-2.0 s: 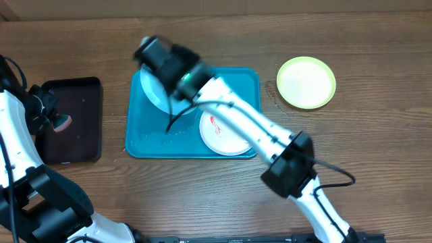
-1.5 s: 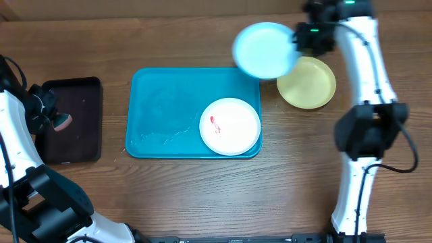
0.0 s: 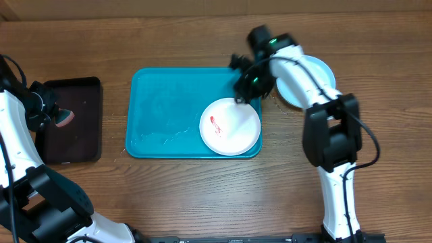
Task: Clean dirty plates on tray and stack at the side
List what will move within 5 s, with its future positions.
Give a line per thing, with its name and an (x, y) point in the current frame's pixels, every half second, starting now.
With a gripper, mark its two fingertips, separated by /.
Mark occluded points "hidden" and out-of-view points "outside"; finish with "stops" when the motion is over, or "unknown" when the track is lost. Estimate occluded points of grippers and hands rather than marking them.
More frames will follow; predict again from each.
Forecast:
white plate: (230, 126) (218, 122) (206, 117) (199, 115) (198, 113) (198, 111) (198, 108) stops
green and pink sponge: (62, 117) (82, 104) (102, 92) (137, 83) (175, 99) (199, 106) (202, 102) (206, 98) (214, 105) (198, 96) (175, 85)
robot's left gripper: (56, 112)/(56, 111) (56, 111)/(56, 111) (75, 97)/(75, 97) (137, 83)/(137, 83) (179, 95)/(180, 95) (203, 107)/(203, 107) (168, 100)/(169, 100) (195, 97)/(195, 97) (217, 106)/(217, 106) (186, 89)/(186, 89) (169, 90)/(169, 90)
robot's right gripper: (239, 102)/(250, 95) (244, 115)/(251, 110) (240, 109)/(240, 109) (226, 109)/(232, 108) (228, 107)/(228, 107) (227, 105)/(227, 105) stops

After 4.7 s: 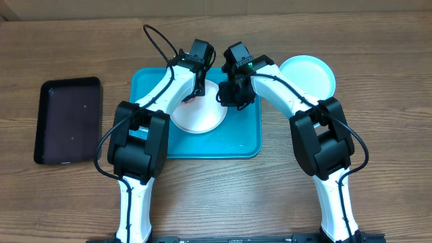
white plate: (198, 106) (197, 108) (188, 86) (188, 74) (192, 65) (204, 79) (278, 58) (305, 68) (306, 79) stops
green and pink sponge: (192, 92) (164, 81) (88, 103) (69, 115) (67, 121) stops
robot's left gripper: (180, 88)/(180, 88) (155, 76)/(156, 76) (83, 93)/(83, 93) (61, 122)/(68, 114) (59, 119)/(75, 100) (61, 106)/(79, 80) (82, 94)/(96, 68) (93, 90)/(109, 65) stops
robot's right gripper: (226, 104)/(227, 104) (225, 105)/(225, 105) (223, 82)/(223, 82) (217, 67)/(217, 67) (204, 51)/(204, 51) (214, 64)/(214, 64) (320, 61)/(320, 61) (327, 75)/(348, 86) (321, 79)/(348, 95) (298, 110)/(331, 121) (297, 110)/(330, 119)

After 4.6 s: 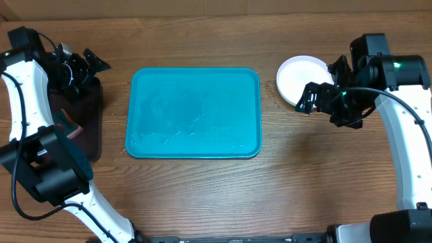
robot's left gripper: (92, 91)/(109, 66) (92, 91)/(109, 66) (92, 91)/(109, 67) (91, 91)/(109, 67) (91, 91)/(109, 67) (91, 91)/(109, 67) (91, 91)/(109, 67) (91, 91)/(109, 67) (85, 94)/(106, 70) (113, 115)/(151, 112) (117, 143)/(156, 146)
robot's right gripper: (297, 110)/(330, 120) (297, 110)/(330, 119) (301, 88)/(335, 94) (308, 133)/(341, 128) (306, 139)/(338, 129) (313, 136)/(345, 133) stops

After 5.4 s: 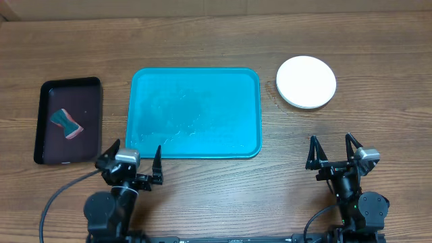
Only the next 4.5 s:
robot's left gripper: (119, 141)/(157, 145) (112, 145)/(147, 140) stops

